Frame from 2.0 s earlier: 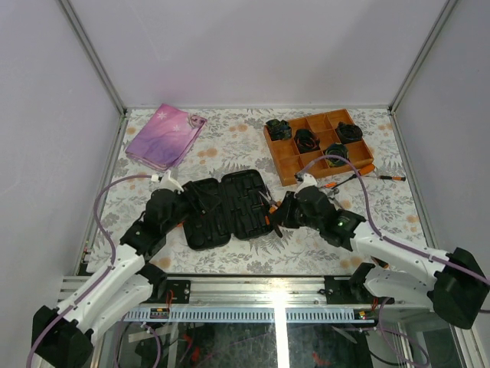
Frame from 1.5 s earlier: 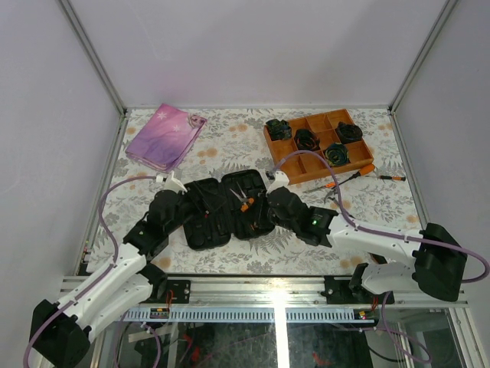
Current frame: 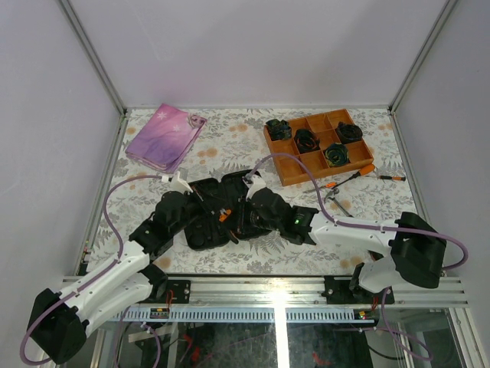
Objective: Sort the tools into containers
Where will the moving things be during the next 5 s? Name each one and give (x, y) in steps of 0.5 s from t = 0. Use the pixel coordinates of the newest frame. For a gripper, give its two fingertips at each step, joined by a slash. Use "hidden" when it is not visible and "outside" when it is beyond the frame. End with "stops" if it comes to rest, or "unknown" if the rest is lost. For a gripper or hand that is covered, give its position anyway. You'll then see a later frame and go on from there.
orange-handled pliers: (227, 219) (224, 222) (227, 225) (232, 228) (232, 228) (234, 221) (233, 210) (231, 211) stops
robot's left gripper: (225, 201)/(226, 201) (223, 203)/(223, 203) (231, 205)/(232, 205) (238, 209)/(239, 209) (240, 209)/(241, 209) (231, 199)/(243, 201) (223, 195)/(236, 194) (197, 201)/(213, 193) (172, 212)/(188, 201) (187, 213)/(197, 206) (193, 214)/(201, 208)
robot's right gripper: (222, 224)/(224, 224) (222, 221)/(230, 218) (243, 225)/(254, 214) (245, 236)/(254, 225) (240, 234)/(242, 232) (241, 229)/(244, 227) (238, 222)/(241, 221) (236, 223)/(240, 222) (239, 224)/(243, 223) stops

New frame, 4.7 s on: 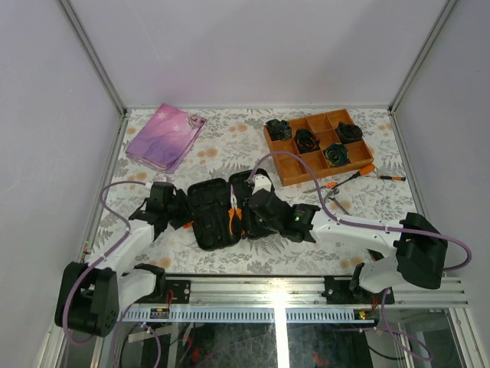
orange-handled pliers: (235, 213) (229, 215) (223, 218) (216, 217) (212, 216) stops
robot's right gripper: (241, 224)/(244, 223) (235, 227)/(238, 226) (227, 228)/(231, 227) (223, 225)/(226, 224) (219, 224)/(222, 222) (217, 221)/(220, 220) (219, 220)/(222, 219) (217, 220)/(223, 218) (216, 214)/(221, 212) (212, 214)/(215, 213) (212, 213)/(215, 211)

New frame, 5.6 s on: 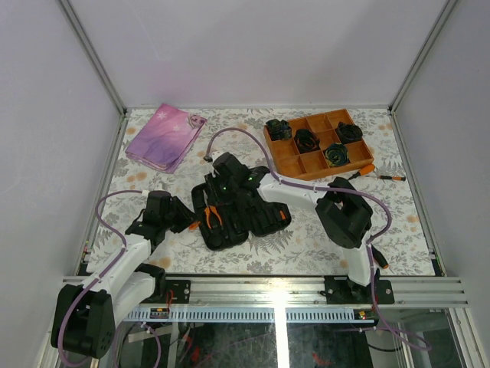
robot's right gripper: (209, 202)/(213, 200) (208, 206)/(212, 204) (207, 206)/(212, 204) (214, 206)/(219, 203) (213, 213)/(218, 210) (212, 212)/(216, 209) (210, 209)/(215, 206) (210, 206)/(215, 204) (205, 201)/(208, 199) (209, 205)/(210, 204) (209, 205)/(209, 205)

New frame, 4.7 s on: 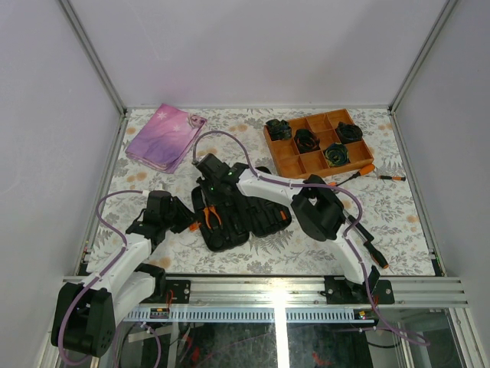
robot's left gripper: (195, 220)/(199, 217) (197, 218)/(198, 218) (197, 217)/(197, 217) (197, 219)/(199, 217) (198, 220)/(201, 218) (199, 219)/(202, 218) (200, 216)/(202, 215) (198, 208)/(201, 206) stops
robot's right gripper: (208, 205)/(209, 204) (209, 206)/(209, 206) (210, 207)/(210, 207) (211, 211)/(213, 210) (220, 220)/(221, 219) (222, 221)/(222, 221) (222, 220)/(222, 220) (211, 212)/(212, 212) (210, 217)/(211, 217) (209, 220)/(209, 220) (207, 220)/(207, 220)

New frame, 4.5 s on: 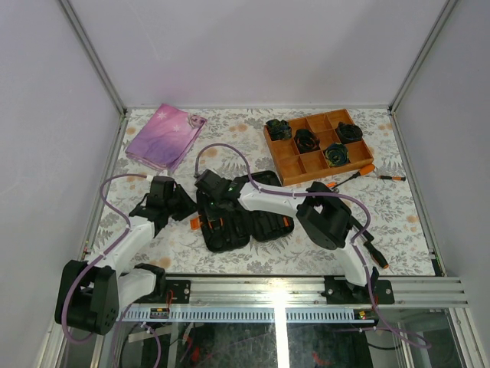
black-handled hammer: (351, 215) (351, 215) (351, 215) (351, 215) (351, 215) (351, 215) (351, 215) (348, 215) (325, 219) (317, 222) (317, 223)
black-handled screwdriver: (371, 249) (371, 249) (371, 249) (371, 249) (371, 249) (371, 249) (371, 249) (369, 249) (349, 257) (343, 255) (344, 248)
robot's left gripper: (196, 208)/(199, 206) (194, 208)/(198, 206) (190, 202)/(195, 199) (177, 186)/(187, 181) (173, 187)/(187, 181) (176, 189)/(191, 184) stops
robot's right gripper: (209, 220)/(209, 220) (207, 219)/(207, 219) (202, 207)/(205, 205) (245, 196)/(251, 193) (308, 192)/(320, 192) (323, 205)/(337, 205) (332, 203)/(346, 202) (331, 201)/(337, 201) (317, 202)/(319, 202) (310, 204)/(314, 204) (315, 208)/(315, 208)

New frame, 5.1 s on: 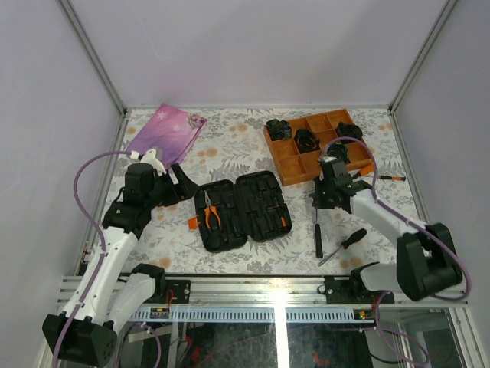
black-handled hammer: (317, 224) (296, 217) (275, 211) (257, 208) (255, 203) (245, 198) (239, 196) (238, 195) (237, 195) (242, 195) (236, 200)
robot's left gripper: (178, 191)/(197, 186) (203, 193)/(220, 194) (241, 203)/(255, 211) (261, 219)/(269, 224) (260, 219)/(263, 221) (246, 212)/(249, 213) (241, 211)/(244, 212) (240, 210)/(243, 211) (237, 211)/(241, 212) (231, 207)/(246, 213) (242, 214)/(251, 225)
robot's right gripper: (315, 204)/(315, 204) (302, 192)/(302, 192) (275, 187)/(276, 187) (260, 182)/(261, 182) (261, 180)/(262, 180) (260, 184)/(268, 185) (240, 191)/(251, 191) (234, 186)/(239, 187) (232, 186)/(234, 186) (238, 186)/(240, 186) (228, 193)/(229, 193)

